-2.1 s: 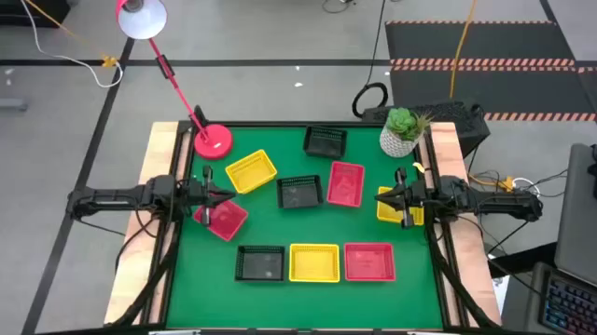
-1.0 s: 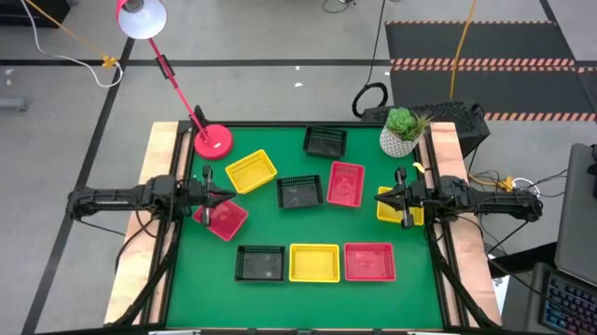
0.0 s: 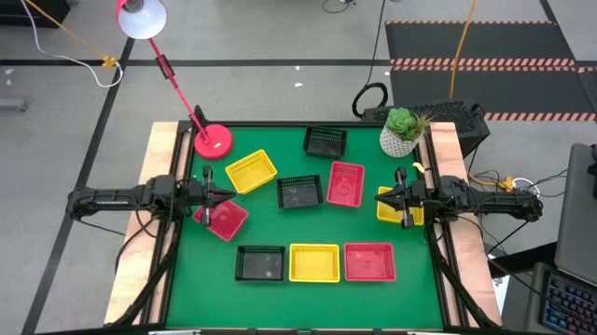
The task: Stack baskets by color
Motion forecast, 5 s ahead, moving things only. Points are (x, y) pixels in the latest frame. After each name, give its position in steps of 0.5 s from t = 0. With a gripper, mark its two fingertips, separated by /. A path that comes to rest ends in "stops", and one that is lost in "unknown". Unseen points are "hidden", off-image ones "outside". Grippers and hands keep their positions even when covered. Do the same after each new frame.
robot's left gripper: (236, 195)/(236, 197) (236, 195)/(236, 197) (236, 195)/(236, 197) (236, 195)/(236, 197) (236, 195)/(236, 196) (236, 195)/(236, 196) (236, 195)/(236, 196) (235, 193)/(235, 194) (234, 191)/(234, 193) (225, 182)/(225, 182) (214, 156)/(214, 156)
robot's right gripper: (375, 198)/(375, 198) (375, 198)/(375, 198) (376, 197)/(376, 197) (379, 190)/(379, 190) (375, 180)/(375, 180) (365, 175)/(365, 175) (363, 175)/(363, 173) (369, 161)/(369, 161) (362, 165)/(362, 165) (360, 165)/(360, 165) (356, 168)/(356, 168)

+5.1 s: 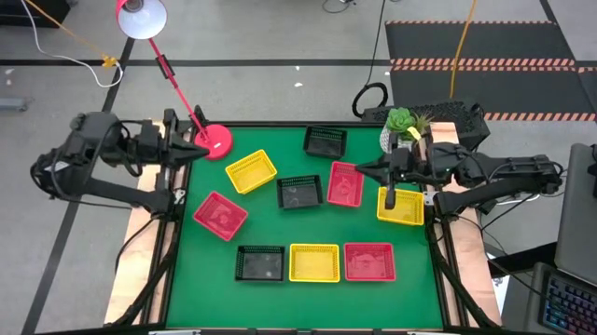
robot's left gripper: (213, 153)/(213, 153) (222, 166)/(221, 170) (252, 167)/(252, 170) (280, 181)/(280, 184) (274, 182)/(274, 185) (266, 178)/(267, 181) (270, 181)/(270, 183) (272, 182)/(272, 185) (272, 190)/(272, 193) stops
robot's right gripper: (354, 170)/(354, 170) (353, 177)/(353, 177) (354, 179)/(354, 179) (352, 171)/(352, 171) (343, 179)/(343, 179) (352, 195)/(352, 195) (385, 209)/(386, 206) (388, 194)/(391, 186) (390, 192)/(392, 183) (394, 192)/(395, 184) (397, 190)/(398, 184)

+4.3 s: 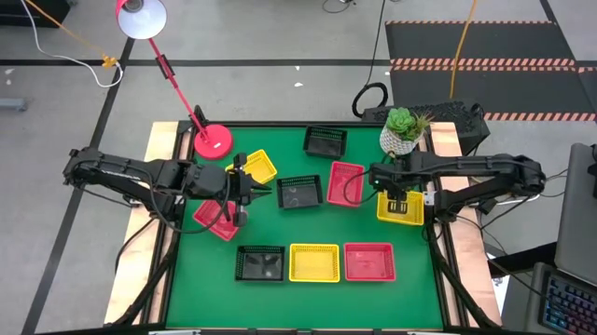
yellow plastic basket: (400, 206) (400, 206) (400, 206) (399, 205) (393, 201) (389, 201) (389, 202) (390, 203) (386, 201) (382, 198) (365, 213)
robot's right gripper: (391, 192)/(392, 184) (396, 192)/(397, 185) (397, 188)/(398, 186) (396, 187)/(396, 187) (391, 185)/(391, 185) (388, 182)/(388, 181) (387, 186)/(388, 183) (387, 187)/(389, 181) (387, 186)/(387, 186) (380, 181)/(380, 181) (363, 198)/(363, 198)

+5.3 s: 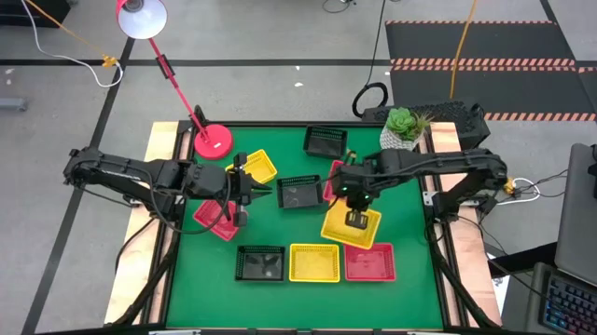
yellow plastic basket: (351, 224) (332, 242) (316, 258) stops
robot's left gripper: (272, 190)/(272, 193) (256, 187)/(256, 190) stops
robot's right gripper: (347, 207)/(347, 207) (324, 223)/(324, 223) (311, 237)/(311, 237) (308, 247)/(308, 247) (308, 243)/(308, 243) (311, 246)/(311, 246) (308, 246)/(308, 246) (308, 246)/(308, 246) (310, 246)/(310, 244) (308, 248)/(307, 243) (322, 268)/(321, 265)

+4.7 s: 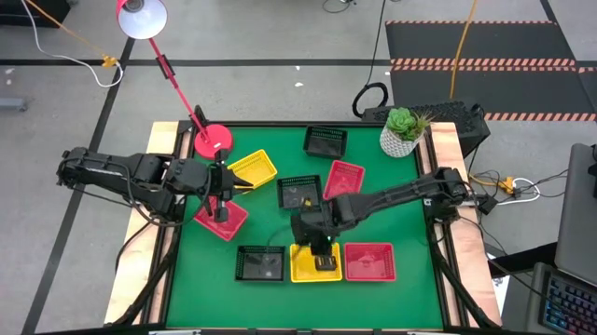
robot's left gripper: (253, 186)/(253, 189) (254, 186)/(255, 189) (263, 188)/(263, 191) (265, 187)/(265, 190) (265, 187)/(265, 190) (266, 186)/(267, 189) (267, 186)/(267, 189) (267, 186)/(267, 189) (267, 186)/(267, 189) (266, 186)/(266, 189) (281, 194)/(281, 196)
robot's right gripper: (312, 256)/(311, 252) (327, 275)/(327, 275) (336, 278)/(336, 278) (342, 270)/(342, 270) (340, 265)/(340, 265) (338, 268)/(338, 268) (340, 271)/(340, 271) (338, 271)/(338, 271) (337, 270)/(337, 270) (338, 251)/(338, 251) (341, 244)/(341, 244)

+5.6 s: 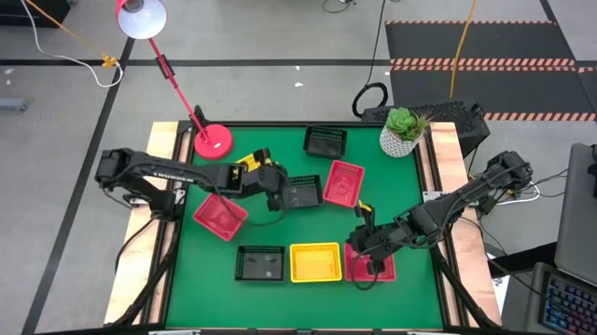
robot's left gripper: (286, 170)/(288, 178) (290, 183)/(291, 190) (292, 185)/(294, 198) (293, 187)/(295, 197) (295, 204)/(296, 214) (290, 202)/(290, 213) (288, 200)/(287, 210) (290, 201)/(290, 212) (291, 205)/(291, 209) stops

